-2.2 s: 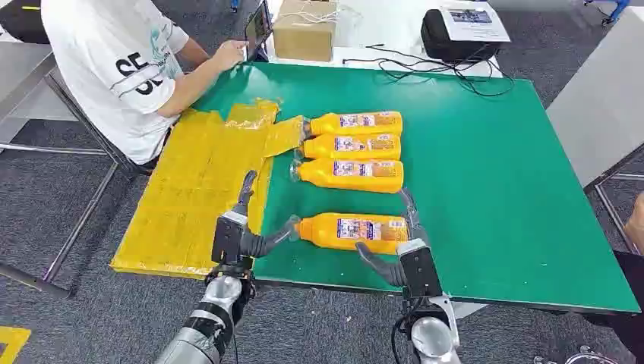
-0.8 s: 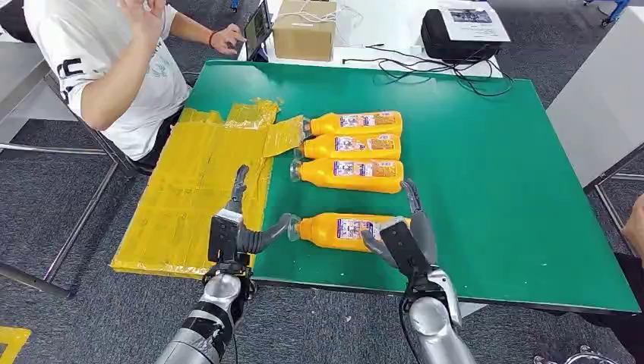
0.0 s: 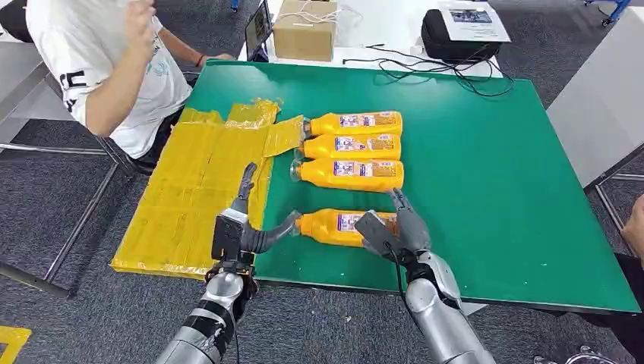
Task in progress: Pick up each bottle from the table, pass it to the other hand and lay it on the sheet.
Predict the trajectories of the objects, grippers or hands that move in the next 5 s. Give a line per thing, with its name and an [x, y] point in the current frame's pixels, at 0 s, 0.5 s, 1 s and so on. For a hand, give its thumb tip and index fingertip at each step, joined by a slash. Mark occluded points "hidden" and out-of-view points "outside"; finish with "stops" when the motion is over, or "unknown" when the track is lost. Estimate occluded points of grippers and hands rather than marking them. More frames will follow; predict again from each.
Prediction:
orange juice bottle: [353, 228] [352, 223] [349, 213] [351, 213] [334, 202] [324, 186] [310, 176] [293, 185] [277, 203] stops
left robot hand: [298, 213]/[254, 164] [299, 206]/[257, 163] [298, 209]/[261, 160] [301, 210]/[263, 158] [294, 210]/[257, 159] [293, 210]/[259, 161] [301, 215]/[273, 170] [303, 220]/[286, 171] [300, 223]/[295, 165] [299, 225]/[296, 167] [293, 215]/[286, 179]
right robot hand: [363, 241]/[393, 190] [365, 242]/[395, 191] [374, 240]/[389, 197] [381, 242]/[391, 202] [359, 242]/[373, 200] [342, 235]/[363, 192] [330, 228]/[350, 184] [316, 233]/[331, 188] [302, 244]/[314, 197] [300, 249]/[312, 202] [301, 252]/[317, 200]
human hand on the left: [151, 12]/[151, 1] outside [164, 37]/[171, 40] [172, 49]/[180, 53] [174, 48]/[182, 52] stops
human hand with red bracelet on the right: [225, 60]/[236, 57] [195, 76]/[200, 70] [224, 60]/[233, 52] [237, 23]/[246, 8] [238, 42]/[247, 31] [238, 55]/[246, 47] stops

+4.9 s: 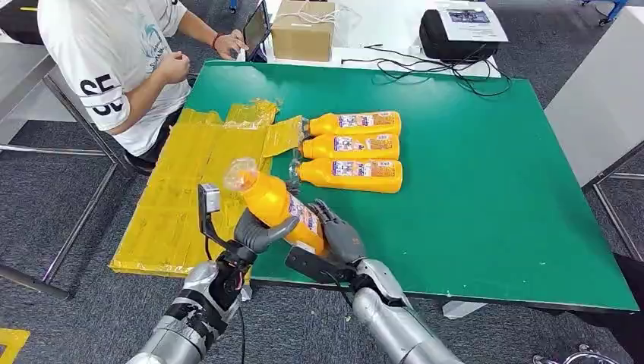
orange juice bottle: [280, 208] [260, 196] [227, 176] [205, 176] [183, 187] [165, 196] [167, 198] [169, 199] [170, 203] stops
orange juice bottle: [349, 174] [349, 174] [349, 174] [349, 174] [349, 174] [349, 174] [349, 174] [349, 174] [349, 174] [349, 174] [352, 194]
left robot hand: [297, 219]/[292, 181] [277, 199]/[264, 172] [249, 188]/[209, 160] [220, 193]/[198, 162] [190, 205]/[195, 178] [167, 214]/[194, 188] [169, 214]/[201, 177] [176, 215]/[203, 177] [196, 222]/[205, 172] [207, 228]/[203, 164] [231, 216]/[215, 154]
right robot hand: [299, 252]/[312, 202] [311, 249]/[335, 192] [340, 217]/[382, 167] [353, 204]/[397, 153] [354, 198]/[397, 143] [354, 193]/[396, 135] [349, 191]/[389, 134] [344, 191]/[382, 135] [344, 193]/[381, 138] [345, 195]/[382, 140] [346, 200]/[384, 148]
human hand on the left: [176, 52]/[184, 55] [177, 53]/[185, 56] [178, 53]/[186, 57] [178, 54]/[186, 58] [178, 54]/[186, 58] [178, 55]/[186, 58] [179, 55]/[187, 58] [180, 55]/[188, 58] [175, 52]/[183, 56] [174, 46]/[183, 51] [238, 105]/[248, 119]
human hand with red bracelet on the right: [238, 54]/[248, 47] [238, 54]/[248, 46] [239, 54]/[248, 47] [238, 54]/[247, 47] [238, 54]/[247, 46] [237, 53]/[245, 45] [230, 53]/[238, 46] [228, 53]/[235, 46] [232, 50]/[241, 36] [213, 64]/[221, 59] [195, 75]/[202, 68]
second person's hand: outside outside [622, 224]/[615, 242] [613, 226]/[609, 245] [598, 228]/[598, 250] [589, 230]/[591, 255] [605, 228]/[602, 258] [639, 225]/[624, 254] [641, 244]/[635, 257] outside outside

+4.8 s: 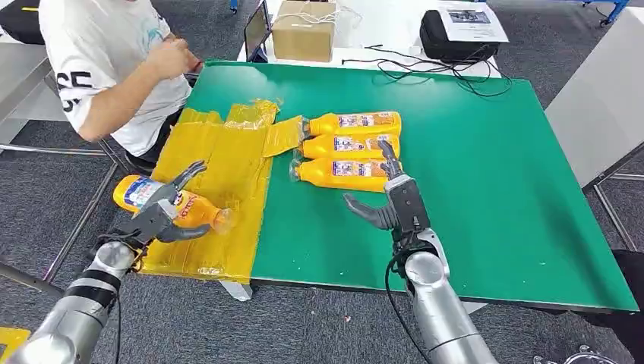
orange juice bottle: [170, 204] [170, 204] [170, 204] [173, 205] [195, 159] [217, 114] [221, 105] stops
orange juice bottle: [349, 174] [355, 225] [358, 222] [358, 222] [364, 218] [369, 213] [359, 199] [339, 177] [309, 165] [292, 170] [280, 178]
left robot hand: [209, 227]/[203, 162] [265, 198]/[233, 142] [270, 194]/[233, 145] [272, 196]/[238, 146] [272, 193]/[240, 143] [273, 191]/[243, 140] [271, 187]/[238, 139] [276, 189]/[244, 140] [297, 196]/[270, 149] [302, 198]/[283, 151] [299, 199]/[288, 149]
right robot hand: [345, 196]/[382, 141] [347, 205]/[386, 158] [348, 218]/[383, 169] [347, 237]/[370, 185] [365, 236]/[375, 190] [382, 235]/[380, 194] [367, 223]/[373, 184] [341, 211]/[359, 169] [319, 207]/[336, 159] [308, 213]/[322, 163] [297, 219]/[309, 170]
human hand on the left: [181, 41]/[191, 50] [324, 201]/[333, 223] [300, 141]/[307, 161] [161, 193]/[138, 210] [175, 133]/[165, 146] [189, 72]/[193, 81] [167, 28]/[174, 33] [161, 6]/[170, 5] [161, 3]/[171, 4] [159, 24]/[169, 27] [158, 39]/[168, 42]

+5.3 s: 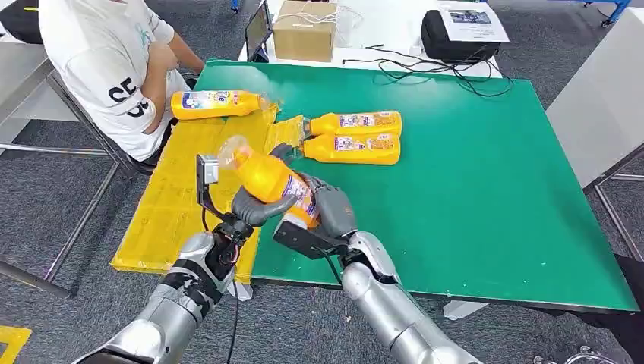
orange juice bottle: [274, 183] [275, 191] [269, 189] [247, 177] [210, 161] [199, 179] [188, 197] [191, 198] [196, 196] [196, 198] [204, 190]
orange juice bottle: [350, 148] [350, 148] [350, 148] [357, 172] [373, 231] [370, 230] stops
left robot hand: [297, 198]/[289, 147] [295, 199]/[289, 155] [280, 188]/[272, 154] [259, 173]/[235, 150] [240, 166]/[184, 151] [218, 191]/[202, 170] [196, 216]/[219, 190] [195, 220]/[227, 191] [201, 218]/[235, 185] [207, 216]/[236, 178] [212, 206]/[197, 149]
right robot hand: [290, 222]/[301, 175] [287, 229]/[297, 179] [289, 227]/[301, 178] [303, 215]/[326, 167] [332, 194]/[372, 143] [340, 191]/[381, 140] [348, 189]/[390, 137] [347, 190]/[387, 137] [343, 192]/[379, 138] [342, 197]/[374, 144] [342, 211]/[371, 161]
human hand on the left: [158, 43]/[168, 46] [157, 44]/[167, 47] [226, 67]/[236, 73] [309, 122]/[320, 137] [341, 202]/[351, 232] [276, 134]/[287, 152] [211, 67]/[222, 72] [157, 44]/[171, 51] [128, 41]/[152, 43] [161, 103]/[165, 114] [172, 147]/[166, 167]
second person's hand: outside outside outside outside [631, 217]/[617, 244] [617, 225]/[607, 250] [603, 232]/[598, 256] [610, 227]/[604, 251] [629, 228]/[618, 251] outside outside

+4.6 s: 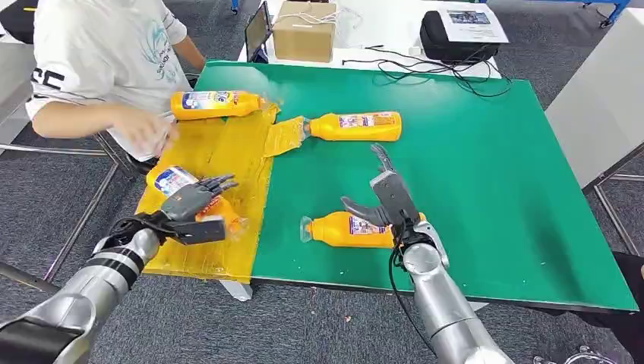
orange juice bottle: [196, 199] [206, 188] [212, 162] [217, 136] [220, 121] stops
orange juice bottle: [366, 229] [366, 229] [367, 228] [368, 226] [370, 222] [373, 218] [375, 211] [321, 178] [303, 177] [286, 176] [276, 183]
orange juice bottle: [354, 126] [354, 126] [354, 126] [354, 126] [354, 126] [354, 126] [354, 126] [354, 126] [362, 132] [370, 139] [372, 169]
left robot hand: [208, 215]/[234, 176] [213, 204]/[187, 142] [218, 198]/[188, 137] [223, 191]/[188, 132] [228, 186]/[190, 129] [240, 188]/[207, 134] [250, 187]/[222, 139] [273, 194]/[256, 146] [279, 196]/[269, 147] [286, 198]/[282, 148] [287, 203]/[286, 152]
right robot hand: [342, 198]/[374, 146] [342, 214]/[370, 165] [349, 224]/[372, 176] [355, 234]/[374, 187] [370, 240]/[377, 196] [387, 240]/[382, 199] [386, 232]/[389, 191] [330, 213]/[343, 169] [316, 213]/[328, 169] [302, 213]/[312, 168] [293, 220]/[302, 174]
human hand on the left: [174, 131]/[167, 148] [171, 151]/[166, 172] outside outside outside outside outside outside outside [356, 132]/[358, 145] [348, 154]/[355, 165]

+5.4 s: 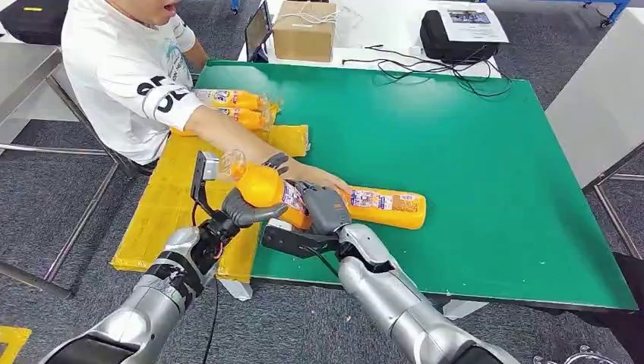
orange juice bottle: [272, 193] [271, 195] [259, 187] [245, 181] [218, 164] [189, 154] [169, 164] [194, 189] [213, 203] [222, 204] [230, 203]
orange juice bottle: [370, 205] [370, 205] [371, 205] [366, 229] [361, 232] stops
left robot hand: [286, 207]/[285, 157] [285, 208]/[287, 162] [264, 188]/[262, 164] [243, 174]/[235, 152] [229, 164]/[215, 142] [209, 166]/[167, 132] [177, 182]/[189, 146] [195, 210]/[223, 181] [210, 224]/[242, 198] [219, 219]/[244, 186] [229, 209]/[240, 158]
right robot hand: [289, 228]/[296, 183] [289, 229]/[295, 182] [285, 223]/[296, 175] [295, 216]/[310, 166] [309, 210]/[337, 152] [333, 199]/[368, 146] [341, 196]/[378, 144] [341, 196]/[377, 142] [339, 196]/[373, 142] [334, 200]/[366, 146] [328, 206]/[356, 153]
human hand on the left: [337, 184]/[351, 192] [338, 184]/[352, 192] [339, 185]/[353, 194] [327, 203]/[337, 221] [324, 146]/[334, 155] [143, 30]/[154, 35] [152, 29]/[161, 31] [158, 33]/[166, 37] [161, 37]/[169, 41] [163, 40]/[170, 44] [165, 44]/[172, 48]
second person's hand: outside outside outside outside outside [641, 228]/[634, 248] [634, 221]/[627, 244] [635, 222]/[626, 243] [634, 216]/[625, 238] outside outside

